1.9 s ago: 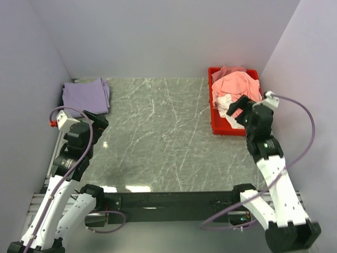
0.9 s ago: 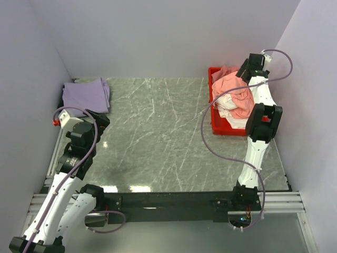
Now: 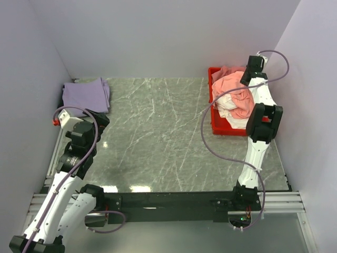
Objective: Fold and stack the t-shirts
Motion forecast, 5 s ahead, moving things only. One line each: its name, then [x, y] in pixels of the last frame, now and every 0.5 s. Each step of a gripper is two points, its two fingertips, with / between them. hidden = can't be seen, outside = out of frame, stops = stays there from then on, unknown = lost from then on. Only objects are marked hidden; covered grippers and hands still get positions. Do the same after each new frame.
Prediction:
salmon orange t-shirt: [238, 93] [226, 81] [188, 84] [164, 104] [160, 120] [159, 116] [159, 116] [159, 116] [161, 115] [165, 113] [167, 113]
white t-shirt with red logo: [235, 111] [239, 111] [244, 110] stops
robot's left gripper: [91, 127]/[103, 113] [91, 130]/[103, 116] [92, 136]/[103, 120] [88, 142]/[97, 126] [101, 141]/[112, 126] [114, 140]/[127, 129] [118, 144]/[129, 133] [121, 144]/[132, 133] [131, 148]/[143, 138] [159, 142]/[173, 137] [164, 142]/[174, 140]
robot's right gripper: [246, 82]/[246, 82] [238, 40]/[238, 40] [204, 24]/[204, 24] [164, 73]/[164, 73] [152, 89]/[152, 89] [159, 94]/[173, 93] [161, 118]/[172, 117] [166, 122]/[167, 122] [171, 113]/[171, 113] [184, 115]/[184, 115] [189, 115]/[189, 115]

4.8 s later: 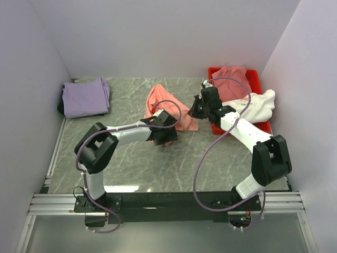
salmon orange t-shirt: [167, 113] [167, 113] [168, 113] [146, 118] [122, 124] [129, 127] [140, 128] [143, 127] stops
robot's left gripper: [164, 143]/[176, 139] [166, 141]/[166, 141] [132, 114]/[132, 114] [67, 100]/[67, 100] [18, 110]/[18, 110] [71, 93]/[71, 93] [95, 102]/[95, 102] [88, 98]/[101, 86] [95, 137]/[107, 122] [105, 173]/[116, 157] [108, 182]/[116, 168]
robot's right gripper: [189, 113]/[189, 113] [190, 115]/[190, 115] [197, 106]/[197, 106] [222, 95]/[222, 95] [238, 102]/[238, 102] [211, 103]/[211, 103] [198, 97]/[198, 97] [194, 85]/[207, 88] [196, 104]/[209, 109] [189, 111]/[201, 115] [188, 112]/[200, 116]

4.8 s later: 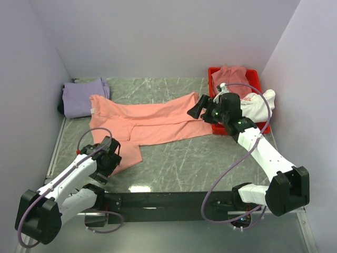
salmon orange t-shirt: [143, 127] [143, 127] [143, 127] [141, 128] [138, 131] [135, 133] [135, 133] [135, 133] [137, 125] [138, 118] [126, 114]
robot's left gripper: [107, 181]/[117, 165] [109, 179]/[114, 169] [109, 174]/[111, 170] [98, 160]/[98, 160] [76, 151]/[76, 151] [79, 148]/[79, 148] [80, 149]/[80, 149] [79, 149]/[79, 149] [80, 149]/[80, 149] [66, 116]/[66, 116] [21, 75]/[21, 75]
robot's right gripper: [188, 112]/[200, 116] [188, 112]/[200, 115] [189, 112]/[202, 115] [189, 114]/[202, 118] [182, 126]/[197, 127] [187, 156]/[202, 156] [190, 160]/[201, 160] [193, 161]/[201, 160] [196, 161]/[196, 161] [199, 115]/[199, 115] [228, 82]/[228, 82]

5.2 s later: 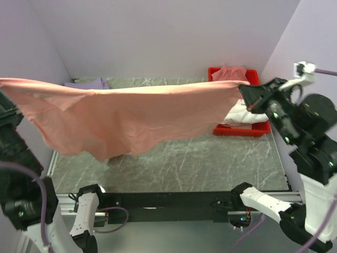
salmon orange t-shirt: [120, 113] [129, 132] [137, 141] [142, 136] [145, 135] [146, 137] [147, 139] [148, 141] [148, 143] stops
robot's left gripper: outside outside [32, 52]/[32, 52] [91, 88]/[91, 88] [88, 85]/[88, 85] [85, 101]/[85, 101] [86, 123]/[86, 123] [88, 138]/[88, 138] [90, 140]/[90, 140] [93, 144]/[93, 144] [91, 149]/[95, 142]
robot's right gripper: [241, 84]/[241, 84] [264, 105]/[264, 105] [226, 91]/[226, 91] [199, 98]/[199, 98] [201, 91]/[201, 91] [203, 90]/[203, 90] [205, 89]/[205, 89] [204, 91]/[204, 91] [204, 99]/[204, 99] [207, 104]/[207, 104] [206, 105]/[210, 105]

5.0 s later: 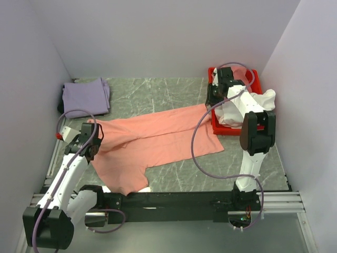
robot's left gripper: [91, 149]/[95, 142] [90, 148]/[99, 131] [98, 141]/[107, 126] stops
robot's right gripper: [206, 105]/[210, 105] [195, 103]/[206, 103] [154, 129]/[166, 124] [122, 142]/[130, 138] [120, 146]/[125, 143] [121, 147]/[126, 144] [122, 149]/[127, 146] [121, 147]/[125, 144] [122, 147]/[126, 145] [125, 146]/[125, 146] [127, 146]/[127, 146]

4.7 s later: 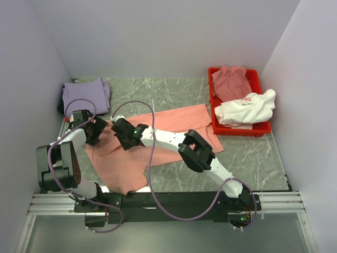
robot's left gripper: [98, 140]/[107, 126] [98, 140]/[107, 126] [98, 140]/[107, 126] [98, 140]/[107, 126] [93, 143]/[102, 128] [102, 136]/[113, 123] [103, 131]/[114, 119] [101, 127]/[113, 115] [99, 130]/[112, 117] [113, 174]/[125, 159] [114, 190]/[127, 176]
robot's right gripper: [126, 146]/[126, 146] [127, 145]/[127, 145] [129, 150]/[129, 150] [130, 153]/[131, 152] [133, 142]/[145, 137] [175, 109]/[187, 110] [181, 114]/[192, 116] [182, 115]/[193, 117] [184, 114]/[196, 116] [189, 116]/[202, 118] [189, 118]/[203, 120]

